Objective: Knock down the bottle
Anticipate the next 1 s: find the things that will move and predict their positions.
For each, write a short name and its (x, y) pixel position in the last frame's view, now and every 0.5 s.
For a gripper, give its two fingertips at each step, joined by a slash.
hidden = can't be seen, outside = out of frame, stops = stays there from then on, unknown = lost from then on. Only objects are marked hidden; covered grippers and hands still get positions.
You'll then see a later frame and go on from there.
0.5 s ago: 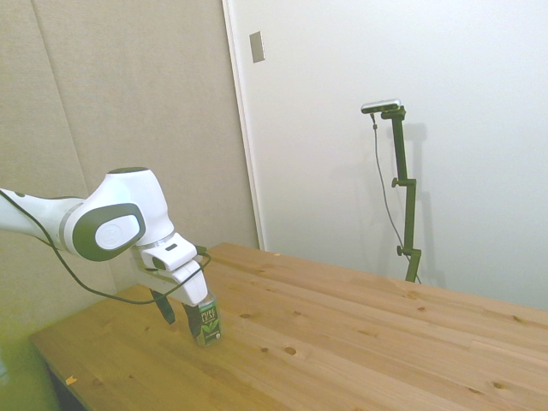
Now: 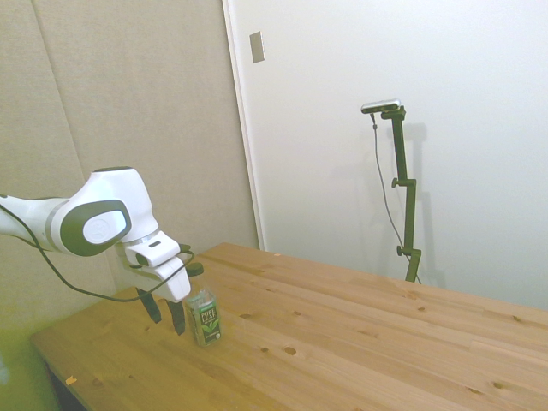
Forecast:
robot gripper: (158, 323)/(180, 334) (154, 297)/(164, 304) (170, 289)/(173, 291)

